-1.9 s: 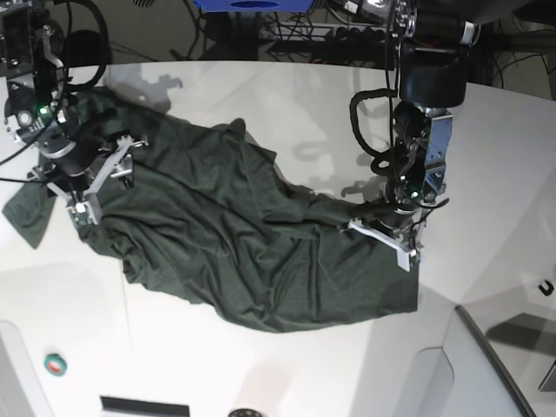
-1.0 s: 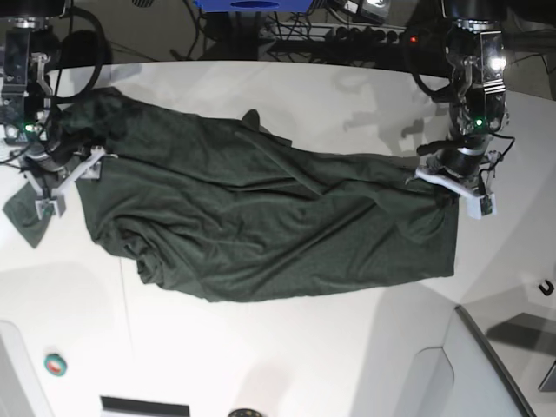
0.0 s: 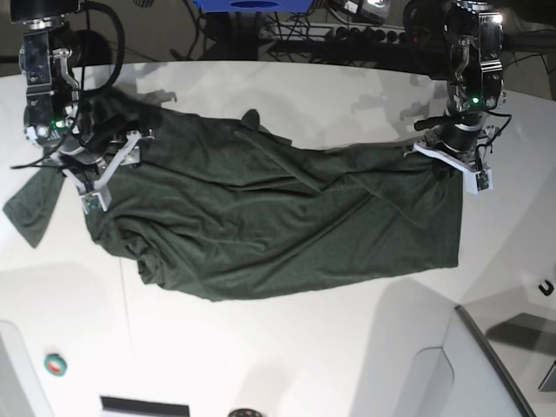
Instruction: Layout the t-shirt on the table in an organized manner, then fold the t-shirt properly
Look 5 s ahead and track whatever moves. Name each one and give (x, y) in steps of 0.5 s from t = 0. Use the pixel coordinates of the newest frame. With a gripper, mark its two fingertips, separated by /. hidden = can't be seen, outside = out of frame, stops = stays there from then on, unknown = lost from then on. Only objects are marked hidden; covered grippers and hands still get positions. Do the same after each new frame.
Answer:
dark green long-sleeved t-shirt: (245, 206) (245, 206) (245, 206) (245, 206) (245, 206) (245, 206) (245, 206) (247, 203) (255, 194) (263, 186) (263, 186)
robot's left gripper: (440, 176)/(438, 177) (447, 170)/(430, 174) (451, 146)/(434, 151) (458, 145)/(442, 151) (460, 133)/(438, 145) (438, 144)/(416, 154) (431, 149)/(419, 155) (428, 156)/(426, 157) (470, 154)/(469, 155) (464, 134)/(463, 134) (467, 126)/(456, 133)
robot's right gripper: (144, 169)/(114, 172) (144, 169)/(114, 172) (144, 168)/(114, 172) (144, 168)/(114, 171) (166, 159)/(136, 165) (166, 159)/(136, 165) (166, 159)/(136, 165) (166, 159)/(136, 165) (165, 157)/(136, 163) (165, 161)/(136, 167) (165, 161)/(136, 167)

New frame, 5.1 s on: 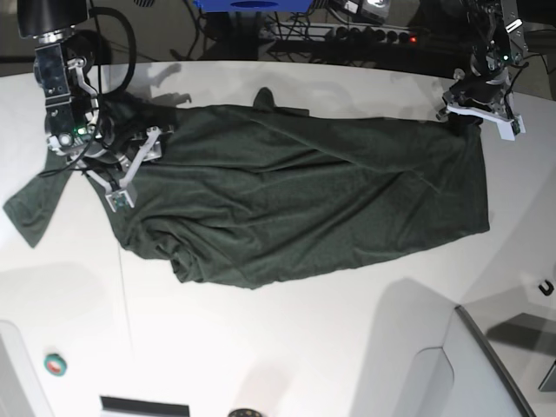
robot's left gripper: (468, 126)/(455, 133) (470, 127)/(457, 134) (487, 138)/(474, 146) (484, 141)/(472, 149) (489, 121)/(477, 129) (482, 118)/(470, 127) (470, 124)/(469, 125) (478, 139)/(477, 140) (475, 132)/(475, 132) (477, 126)/(476, 127) (482, 148)/(481, 149)
robot's right gripper: (165, 161)/(136, 167) (163, 162)/(134, 168) (163, 161)/(134, 167) (163, 161)/(134, 167) (163, 161)/(134, 167) (163, 160)/(134, 166) (163, 160)/(134, 166) (163, 161)/(134, 166) (163, 161)/(134, 166) (163, 160)/(134, 166) (65, 181)/(38, 171)

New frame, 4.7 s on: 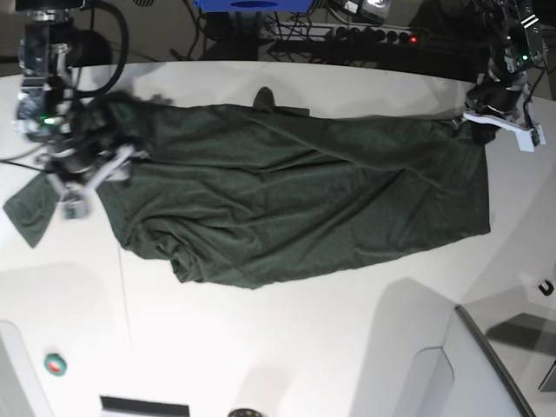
dark green long-sleeved t-shirt: (265, 186) (265, 186) (265, 186) (265, 187) (278, 219) (250, 276) (207, 339) (224, 315) (233, 263) (233, 243) (235, 243)
robot's left gripper: (479, 141)/(478, 141) (481, 148)/(481, 148) (482, 148)/(481, 148) (487, 159)/(486, 160) (510, 298)/(509, 299) (473, 300)/(471, 300) outside (457, 395)/(456, 395) (449, 197)/(448, 197) (452, 198)/(451, 198) (480, 186)/(479, 186)
robot's right gripper: (132, 190)/(102, 189) (79, 166)/(52, 158) (94, 163)/(68, 156) (99, 162)/(97, 161) (46, 243)/(45, 243) (44, 255)/(43, 255) outside (17, 332)/(16, 332) (108, 170)/(107, 170) (96, 165)/(95, 165) (41, 188)/(17, 185)

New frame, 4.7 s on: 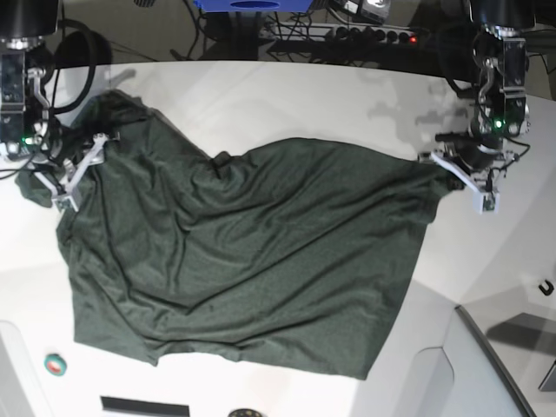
dark green long-sleeved t-shirt: (233, 243) (235, 242) (238, 242) (241, 241) (241, 241) (244, 237) (246, 234) stops
robot's left gripper: (450, 186)/(449, 186) (500, 188)/(489, 189) (504, 205)/(479, 209) (477, 208)/(452, 212) (473, 215)/(450, 220) (472, 184)/(449, 187) (474, 171)/(452, 172) (478, 197)/(454, 197) (474, 199)/(450, 200) (487, 145)/(465, 152) (475, 131)/(456, 139)
robot's right gripper: (110, 162)/(84, 166) (41, 195)/(18, 191) (46, 182)/(41, 181) (6, 141)/(2, 140) (67, 186)/(34, 189) (88, 181)/(59, 183) (41, 182)/(39, 182) (49, 218)/(46, 218) (35, 212)/(9, 216) (73, 147)/(46, 152) (55, 142)/(30, 139)

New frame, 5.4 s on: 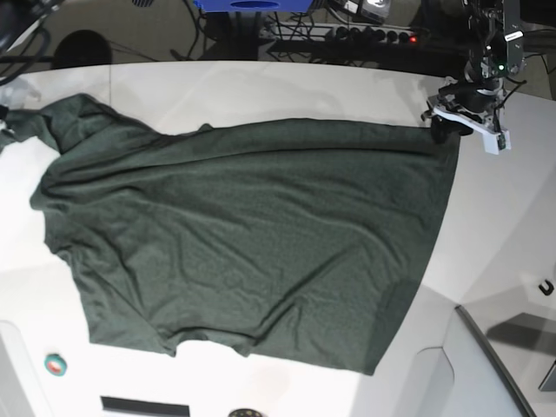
robot's left gripper: (457, 134)/(436, 140) (458, 132)/(437, 138) (458, 134)/(438, 140) (457, 134)/(437, 140) (459, 128)/(437, 132) (458, 126)/(435, 129) (458, 127)/(436, 130) (457, 133)/(435, 138) (471, 125)/(448, 138) (462, 123)/(434, 141) (445, 144)/(421, 164)
robot's right gripper: outside outside outside (30, 160)/(27, 160) (190, 266)/(187, 268) (311, 288)/(298, 301) (129, 240)/(89, 233) (52, 186)/(40, 154) (75, 194)/(65, 172) (75, 172)/(74, 171) (72, 169)/(71, 168)

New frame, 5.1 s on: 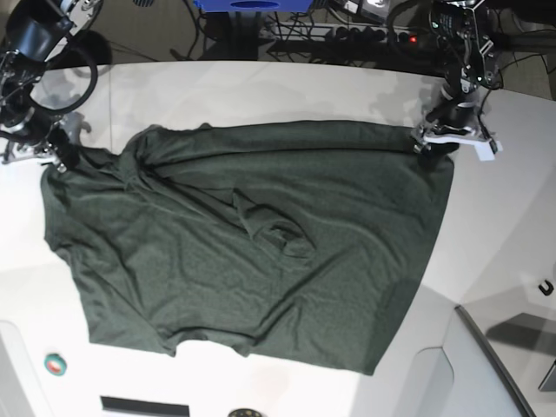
dark green long-sleeved t-shirt: (248, 238) (243, 236) (239, 234) (237, 235) (236, 240) (234, 239) (231, 229) (228, 223) (226, 220) (224, 237) (214, 255)
robot's left gripper: (438, 145)/(421, 160) (423, 152)/(422, 153) (462, 174)/(461, 174) (450, 179)/(449, 180) (422, 233)/(421, 234) (421, 161)/(419, 162) (422, 165)/(421, 165) (465, 162)/(464, 162) (471, 166)/(469, 166) (445, 221)/(444, 221) (423, 322)/(421, 322)
robot's right gripper: (71, 169)/(71, 168) (69, 168)/(68, 167) (35, 169)/(34, 168) (34, 162)/(33, 162) (60, 245)/(59, 244) (65, 164)/(65, 163) (40, 159)/(39, 158) (13, 147)/(12, 146) (12, 153)/(12, 152) (10, 216)/(10, 215) (16, 326)/(15, 325)

